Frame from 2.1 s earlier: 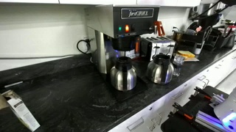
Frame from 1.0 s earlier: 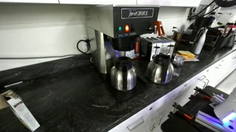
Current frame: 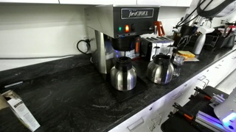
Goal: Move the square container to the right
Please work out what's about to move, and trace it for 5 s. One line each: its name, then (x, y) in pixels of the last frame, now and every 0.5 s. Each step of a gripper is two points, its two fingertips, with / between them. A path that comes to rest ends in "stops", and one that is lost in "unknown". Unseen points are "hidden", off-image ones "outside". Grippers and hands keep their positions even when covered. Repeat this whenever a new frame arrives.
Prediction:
clear square glass container: (178, 65) (178, 65) (178, 65) (178, 65) (178, 65) (178, 65) (177, 65) (177, 61) (183, 56) (185, 55) (186, 56)
gripper: (180, 49)/(174, 52) (179, 53)/(173, 55) (180, 53)/(174, 57) (181, 54)/(175, 57) (180, 58)/(174, 61) (180, 59)/(175, 62) (180, 60)/(176, 62) (181, 56)/(178, 58) (187, 50)/(187, 52) stops

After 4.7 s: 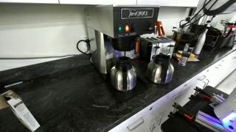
clear square glass container: (185, 55) (187, 57) (190, 59) (193, 58) (194, 58) (194, 57) (193, 57) (191, 57) stops
gripper: (188, 49)/(189, 51) (189, 50)/(189, 52) (191, 53)/(194, 55) (195, 53)/(198, 55) (196, 53)/(198, 55) (197, 52)/(199, 54) (195, 52)/(196, 54) (194, 52)/(195, 54) (193, 51)/(195, 55) stops

